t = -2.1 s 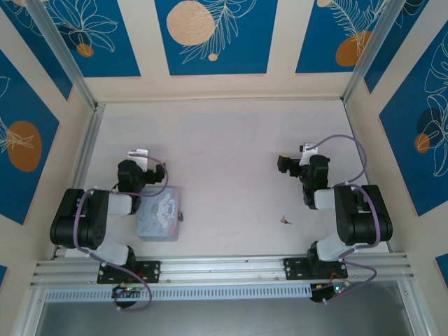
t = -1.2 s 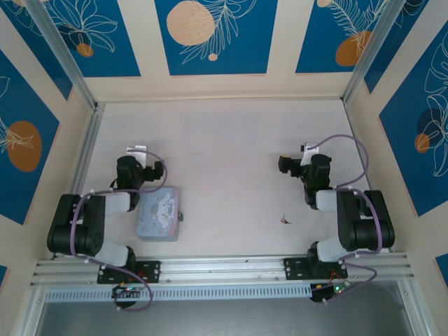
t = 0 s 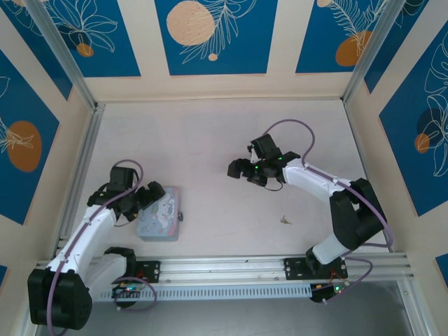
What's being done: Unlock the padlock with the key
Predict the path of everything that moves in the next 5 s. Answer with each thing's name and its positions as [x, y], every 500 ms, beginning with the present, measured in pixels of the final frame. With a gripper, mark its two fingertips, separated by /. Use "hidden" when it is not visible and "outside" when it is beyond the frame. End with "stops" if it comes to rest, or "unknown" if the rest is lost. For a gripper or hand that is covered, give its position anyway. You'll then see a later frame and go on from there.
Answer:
light blue cartoon tin box: [158, 213] [190, 216] [205, 213] [205, 213] [205, 213] [213, 198] [220, 183] [223, 171] stops
small metal padlock: [181, 216] [210, 223] [220, 228] [220, 228] [220, 228] [220, 215] [221, 202] [224, 190] stops
robot's left gripper: [141, 209]/[161, 194] [177, 203]/[196, 191] [197, 164]/[217, 153] [167, 203]/[190, 191] [177, 221]/[198, 208] [192, 200]/[212, 186] [198, 171]/[217, 157] [199, 165]/[216, 152] [185, 159]/[202, 145] [190, 179]/[207, 166] [189, 183]/[205, 170]
robot's right gripper: [231, 173]/[248, 178] [232, 179]/[247, 186] [236, 194]/[253, 201] [230, 201]/[248, 207] [225, 188]/[242, 194] [230, 181]/[240, 187] [234, 162]/[244, 171] [235, 147]/[248, 162] [262, 171]/[277, 184] [273, 204]/[288, 216] [257, 213]/[272, 223]

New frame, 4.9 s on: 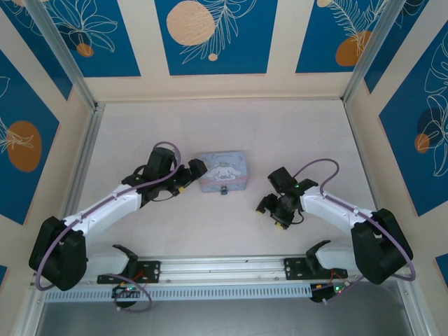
small keys on a ring: hidden [283, 221] [282, 222] [279, 224] [273, 226] [272, 227] [268, 226] [263, 219] [249, 183] [233, 155] [231, 153]
robot's left gripper: [189, 184]/[206, 171] [187, 185]/[203, 171] [187, 185]/[203, 172] [196, 179]/[212, 165] [202, 175]/[218, 162] [200, 178]/[217, 166] [198, 179]/[215, 167] [198, 184]/[215, 172] [213, 176]/[222, 158] [222, 165]/[225, 153] [226, 161]/[228, 152]
robot's right gripper: [262, 212]/[276, 222] [265, 202]/[281, 213] [275, 207]/[290, 218] [256, 218]/[273, 227] [263, 212]/[278, 221] [266, 221]/[277, 226] [268, 222]/[270, 223] [265, 217]/[265, 218] [249, 176]/[249, 176] [234, 155]/[234, 155] [233, 151]/[233, 151]

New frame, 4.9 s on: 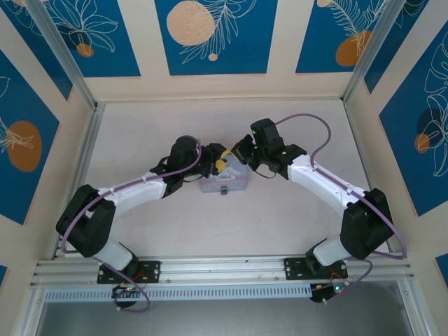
small keys on a ring: [231, 153] [231, 152] [231, 152] [232, 151] [236, 150] [238, 149] [238, 146] [239, 143] [239, 142] [239, 142] [243, 148]
robot's left gripper: [226, 161]/[228, 152] [226, 159]/[228, 153] [229, 156]/[229, 156] [233, 143]/[233, 143] [235, 148]/[235, 148] [237, 143]/[237, 143] [236, 143]/[236, 143] [236, 139]/[236, 139] [237, 140]/[237, 140] [238, 140]/[238, 140] [231, 144]/[240, 137]
robot's right gripper: [233, 151]/[233, 152] [234, 153]/[234, 153] [235, 154]/[235, 154] [252, 142]/[257, 149] [247, 140]/[250, 143] [240, 142]/[242, 145] [239, 142]/[241, 145] [239, 140]/[240, 143] [239, 141]/[240, 143] [240, 142]/[240, 142] [246, 150]/[246, 150]

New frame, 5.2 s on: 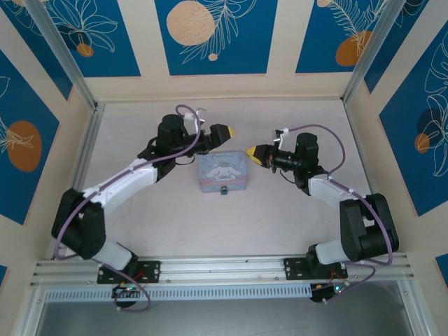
small keys on a ring: [246, 153] [248, 168] [244, 174] [244, 171] [242, 167] stops
robot's left gripper: [223, 141]/[234, 134] [208, 189]/[225, 184] [204, 191]/[221, 186] [211, 201]/[229, 200] [214, 197]/[233, 201] [216, 192]/[235, 197] [226, 186]/[244, 190] [229, 185]/[244, 184] [228, 186]/[238, 183] [226, 186]/[232, 184] [229, 184]/[230, 183]
robot's right gripper: [248, 152]/[248, 152] [249, 169]/[249, 169] [248, 174]/[248, 174] [246, 171]/[246, 171] [245, 168]/[245, 168] [243, 168]/[243, 168] stops

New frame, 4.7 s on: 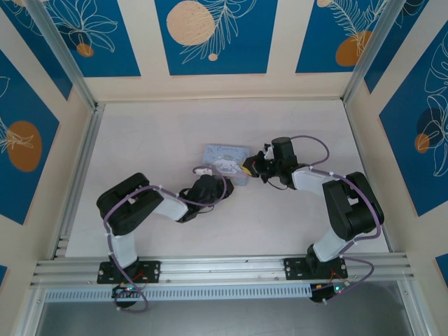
light blue cartoon tin box: [226, 165] [225, 164] [229, 162] [232, 159] [233, 158] [237, 158] stops
small keys on a ring: [240, 167] [240, 167] [247, 178] [254, 190] [254, 189] [253, 185] [253, 176] [253, 176] stops
robot's left gripper: [226, 186]/[231, 184] [229, 184]/[230, 183] [236, 185]/[237, 184] [240, 179]/[241, 178] [241, 175]/[242, 174] stops
robot's right gripper: [242, 166]/[242, 166] [242, 166]/[242, 166] [252, 163]/[252, 163] [259, 194]/[259, 194] [256, 190]/[256, 190] [256, 184]/[256, 184] [257, 176]/[257, 177] [257, 176]/[257, 176] [253, 176]/[253, 176] stops

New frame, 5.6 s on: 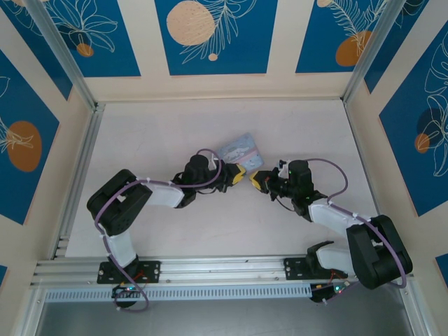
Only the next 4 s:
light blue cartoon tin box: [237, 157] [233, 156] [230, 156] [224, 158] stops
small metal padlock: [244, 171] [240, 171] [235, 170] [228, 169] stops
small keys on a ring: [249, 176] [245, 174] [241, 173] [234, 172] stops
robot's left gripper: [243, 172]/[243, 171] [242, 173]/[243, 172] [238, 172]/[238, 171] [225, 170]/[225, 169] stops
robot's right gripper: [251, 177]/[251, 177] [252, 176]/[252, 176] [246, 174]/[246, 174] [234, 171]/[234, 171] [237, 175]/[237, 175] [235, 174]/[235, 174] stops

